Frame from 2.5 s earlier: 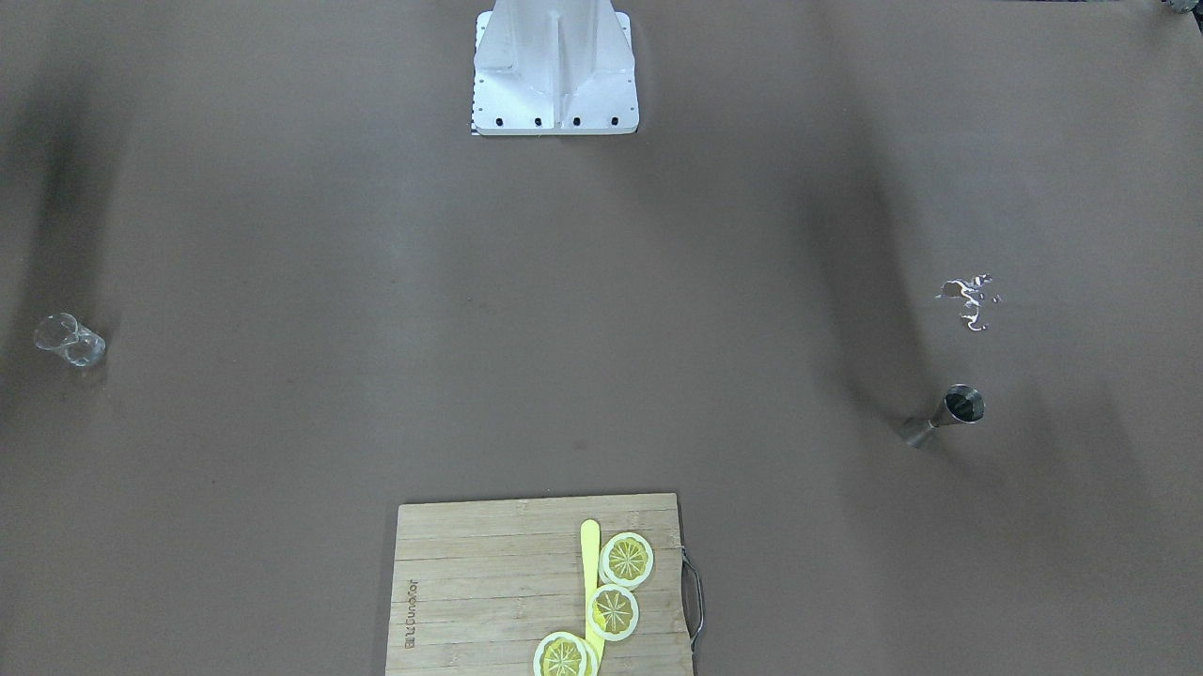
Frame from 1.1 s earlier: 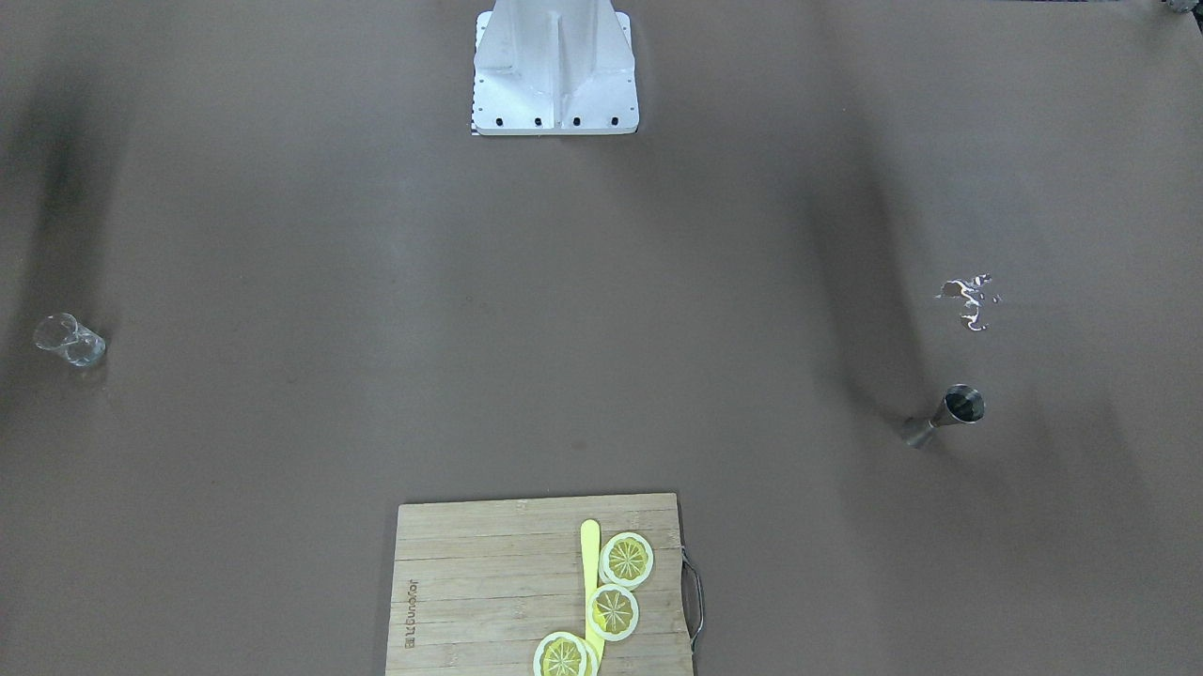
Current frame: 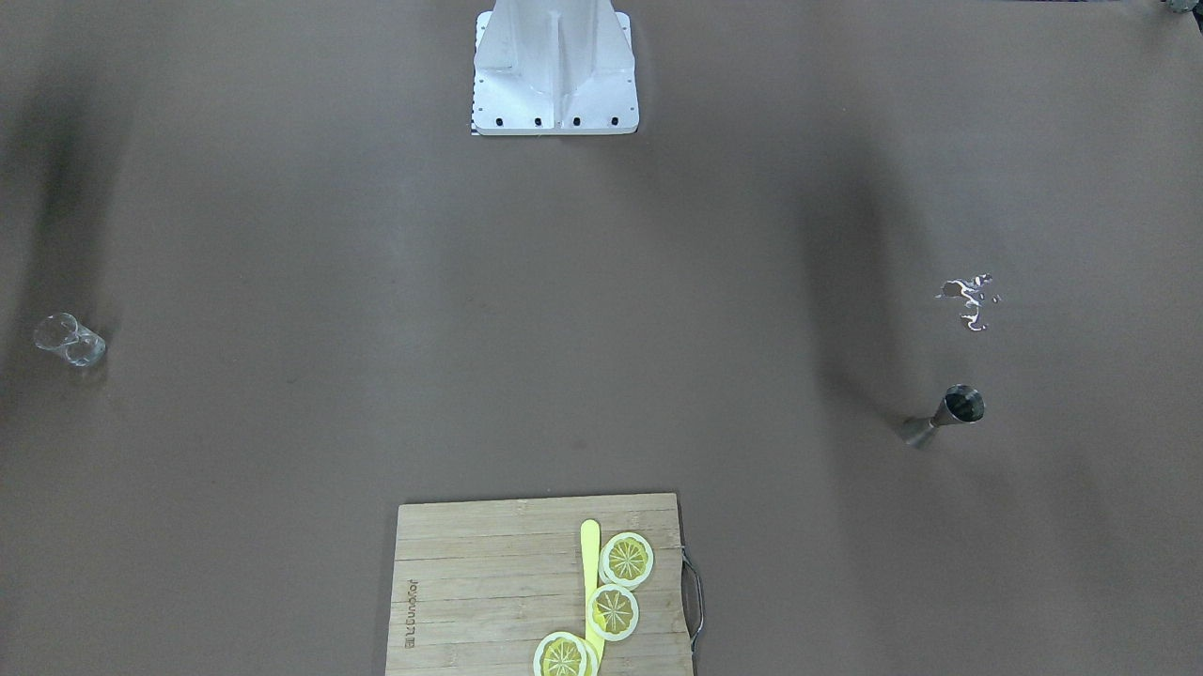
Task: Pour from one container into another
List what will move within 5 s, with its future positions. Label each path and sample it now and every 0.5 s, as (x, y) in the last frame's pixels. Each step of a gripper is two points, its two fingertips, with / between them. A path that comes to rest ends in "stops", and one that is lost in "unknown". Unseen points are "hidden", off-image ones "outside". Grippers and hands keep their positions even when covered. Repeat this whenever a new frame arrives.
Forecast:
robot's left gripper: outside outside outside outside outside outside/(1152, 378) (1147, 356)/(1086, 386) (1116, 383)/(1053, 417) (1075, 387)/(1015, 419) (1064, 399)/(1005, 432) (1036, 396)/(977, 427)
robot's right gripper: outside outside outside outside outside (5, 259)/outside (20, 254)/outside (52, 267)/outside (103, 281)/(41, 325) stops

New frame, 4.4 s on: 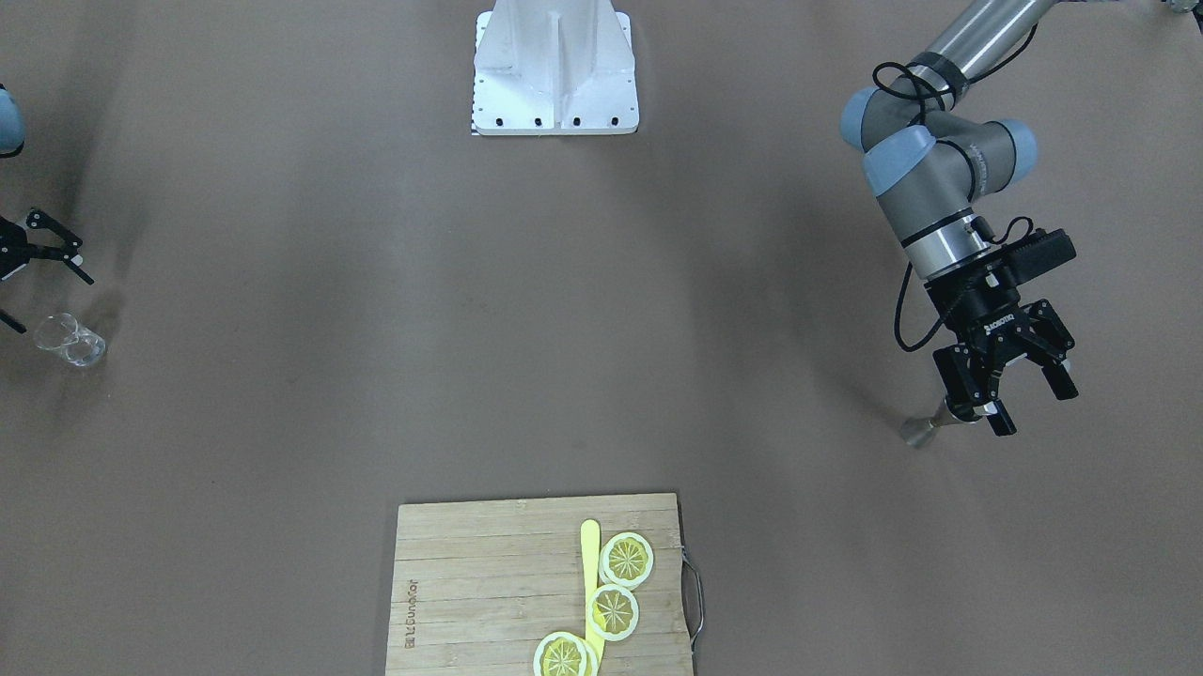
robot's left gripper: (1067, 398)/(1009, 431) (1040, 396)/(981, 428) (1012, 393)/(956, 422) (993, 394)/(939, 422) (984, 399)/(929, 427) (978, 404)/(925, 432) (978, 407)/(928, 435) (978, 412)/(933, 437) (975, 417)/(937, 439) (972, 421)/(939, 440) (965, 428)/(945, 440)
robot's right gripper: (102, 281)/(41, 324) (101, 287)/(41, 330) (96, 302)/(33, 345) (103, 319)/(39, 362) (109, 323)/(46, 365) (123, 326)/(63, 370) (128, 324)/(70, 368) (124, 327)/(77, 363) (121, 333)/(91, 356) (119, 331)/(89, 355) (110, 348)/(80, 376)

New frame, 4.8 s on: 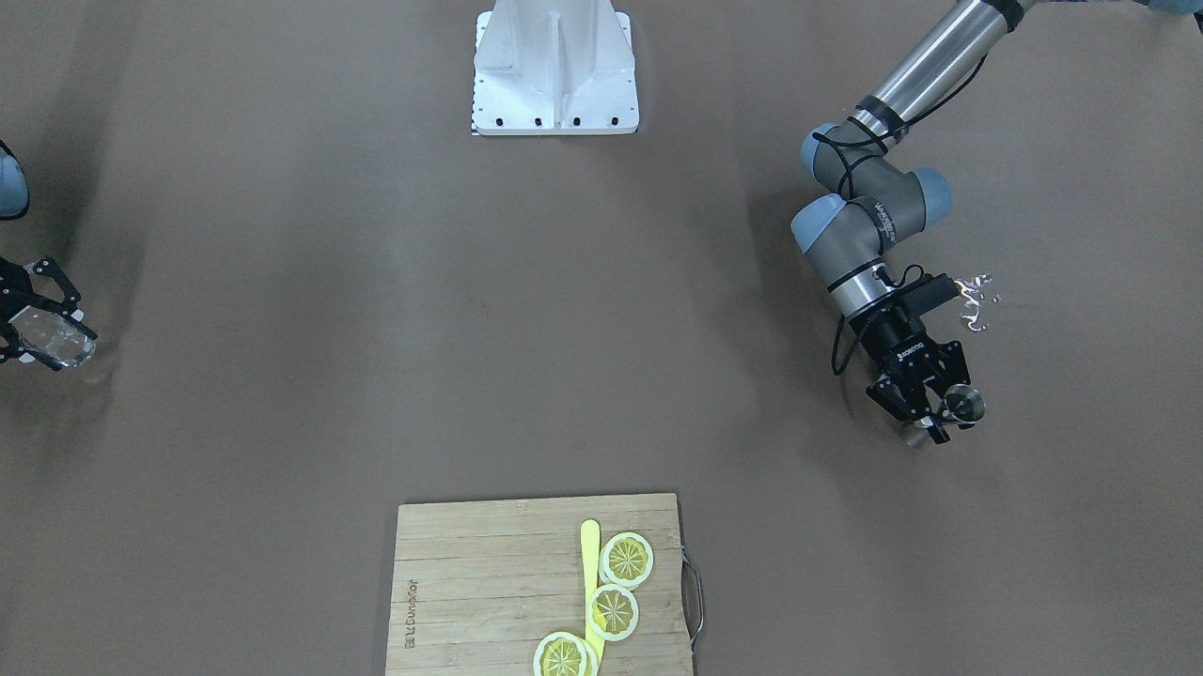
clear glass measuring cup: (58, 338) (76, 364) (93, 387) (111, 367) (141, 344) (188, 317) (235, 292) (284, 275) (328, 260) (366, 247) (387, 239)
steel jigger: (945, 415) (948, 413) (950, 411) (935, 399) (906, 388) (853, 376) (796, 363) (716, 346) (648, 327) (589, 307) (548, 292)
robot's left gripper: (969, 424)/(941, 440) (960, 431)/(948, 438) (956, 428)/(944, 435) (944, 418)/(931, 424) (920, 408)/(905, 413) (880, 399)/(863, 403) (798, 388)/(780, 389) (717, 370)/(701, 366) (649, 354)/(636, 347) (586, 328)/(576, 319) (538, 313)/(530, 302)
robot's right gripper: (107, 336)/(77, 362) (136, 381)/(105, 412) (150, 381)/(116, 413) (156, 368)/(119, 402) (203, 337)/(165, 369) (255, 303)/(217, 332) (280, 294)/(244, 322) (324, 275)/(293, 304) (365, 261)/(337, 291) (403, 245)/(380, 276) (424, 238)/(404, 270)

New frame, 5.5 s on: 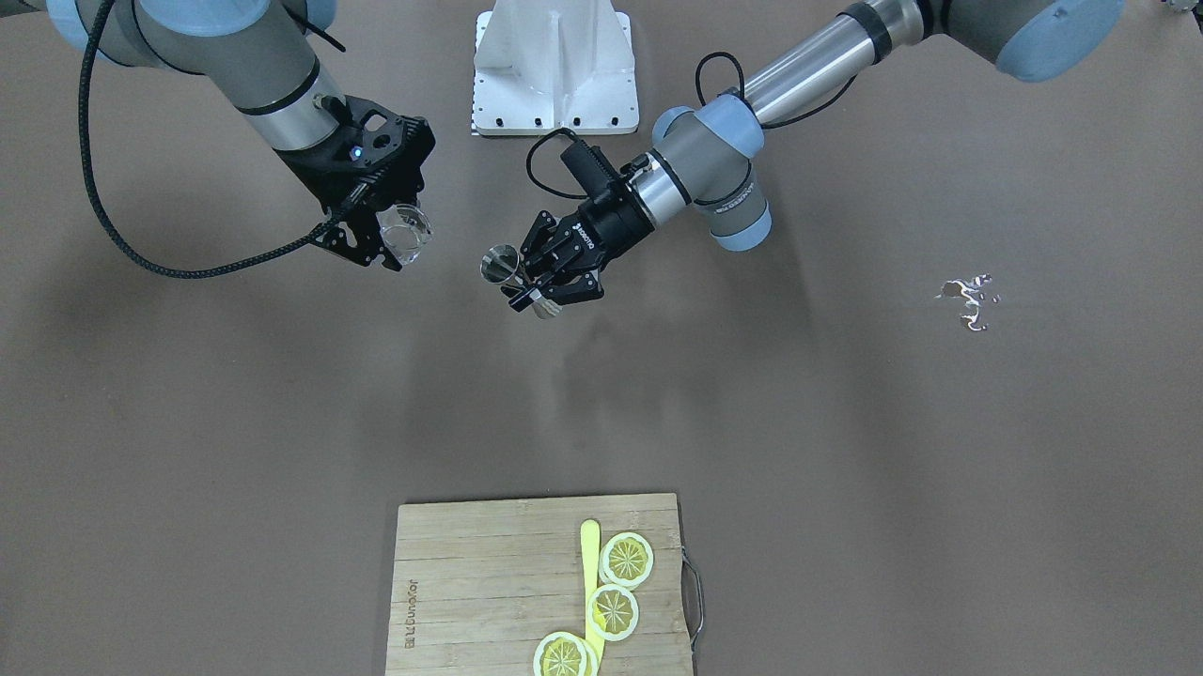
clear glass measuring cup: (398, 233) (413, 230) (427, 228) (441, 225) (451, 240) (443, 232) (432, 220) (426, 213) (430, 216) (436, 217) (441, 217)
steel jigger: (519, 280) (512, 279) (505, 279) (498, 278) (488, 275) (493, 270) (499, 266) stops
robot's left gripper: (514, 303)/(508, 292) (511, 300)/(505, 289) (507, 298)/(502, 286) (492, 300)/(487, 288) (476, 294)/(471, 282) (475, 289)/(471, 277) (498, 285)/(493, 273) stops
robot's right gripper: (428, 230)/(406, 261) (436, 224)/(414, 255) (448, 218)/(426, 248) (455, 215)/(433, 245) (460, 224)/(439, 254) (447, 220)/(425, 250) (435, 206)/(412, 236) stops

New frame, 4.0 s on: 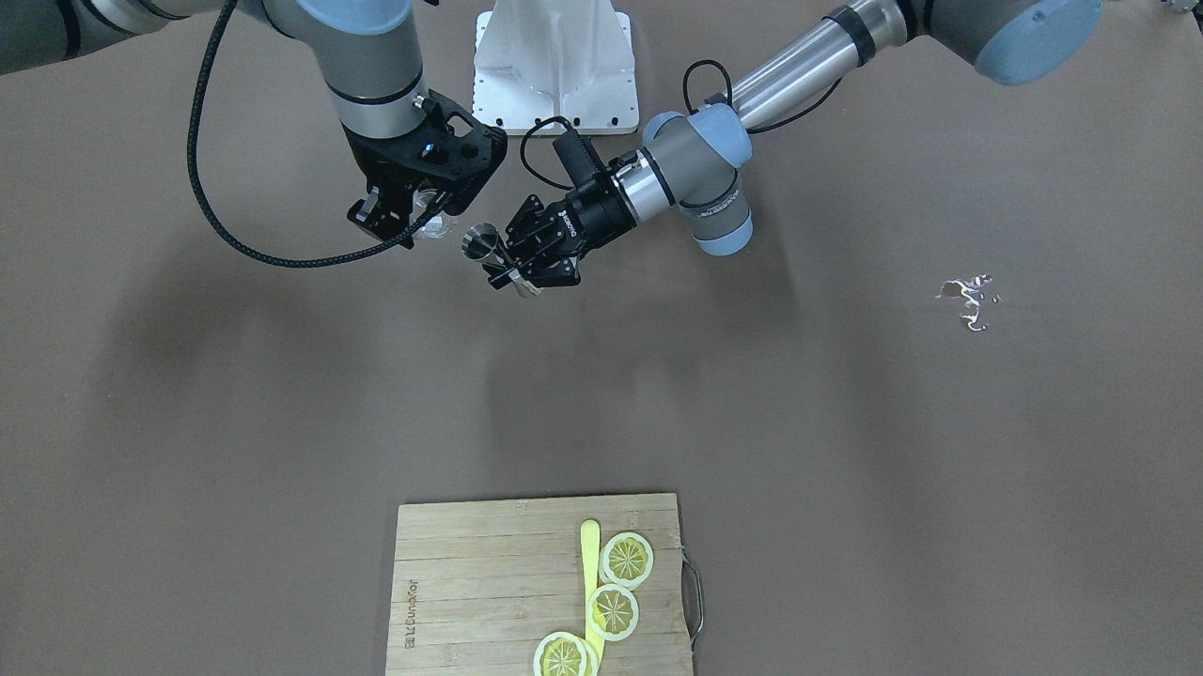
clear glass measuring cup: (430, 216) (436, 217) (442, 217) (447, 218) (451, 221) (455, 224) (458, 227) (457, 226) (454, 224) (441, 222) (413, 219)
robot's right gripper: (442, 208)/(419, 238) (443, 203)/(420, 233) (443, 201)/(421, 231) (440, 202)/(418, 232) (441, 200)/(420, 232) (443, 198)/(423, 230) (446, 203)/(426, 236) (450, 205)/(431, 238) (442, 199)/(422, 232) (434, 195)/(415, 228) (422, 192)/(404, 225)

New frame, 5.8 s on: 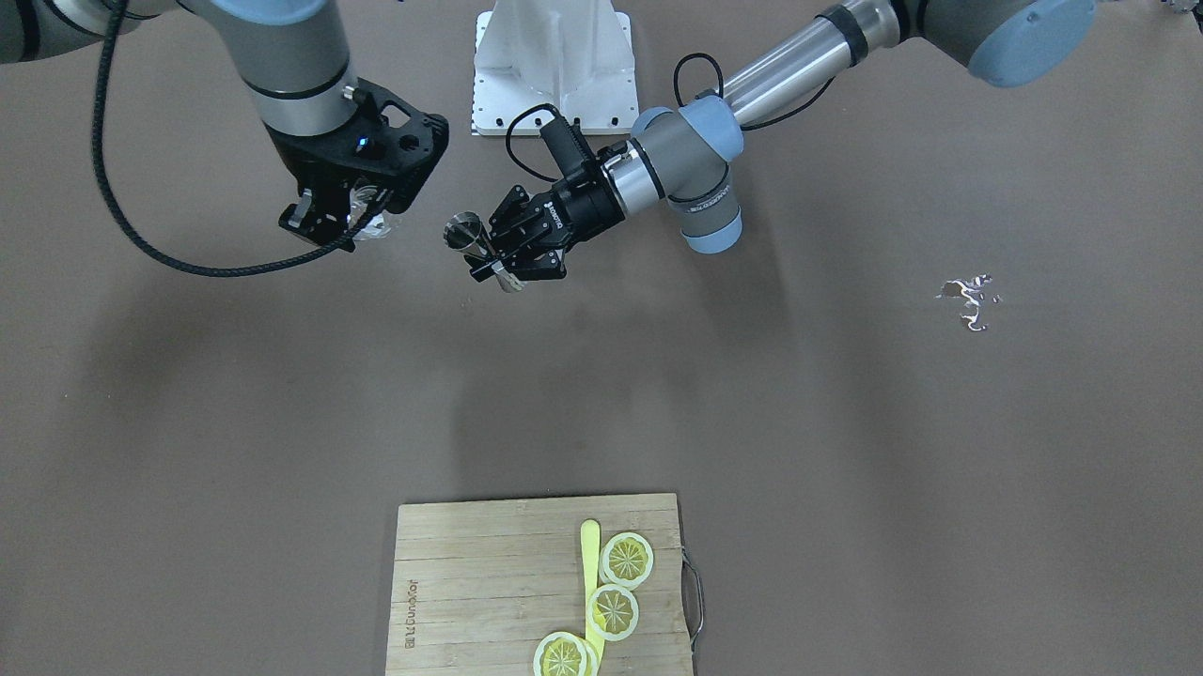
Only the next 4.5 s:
clear glass measuring cup: (367, 214) (229, 220) (92, 226) (22, 270) (4, 305) (2, 331) (42, 341) (77, 344) (94, 346) (99, 346)
steel jigger: (483, 250) (531, 262) (578, 275) (655, 262) (730, 249) (800, 241) (867, 267) (899, 290) (922, 312) (939, 333)
robot's left gripper: (476, 272)/(472, 260) (498, 283)/(493, 271) (566, 301)/(558, 289) (636, 296)/(626, 284) (731, 275)/(717, 264) (808, 281)/(790, 272) (862, 305)/(842, 299) (901, 329)/(881, 326) (924, 346)/(905, 346) (937, 363)/(919, 364)
robot's right gripper: (363, 209)/(341, 242) (257, 232)/(229, 265) (142, 229)/(110, 261) (58, 256)/(24, 286) (45, 307)/(11, 335) (51, 330)/(16, 357) (93, 339)/(61, 366) (130, 344)/(100, 370) (144, 343)/(116, 370) (146, 343)/(118, 369)

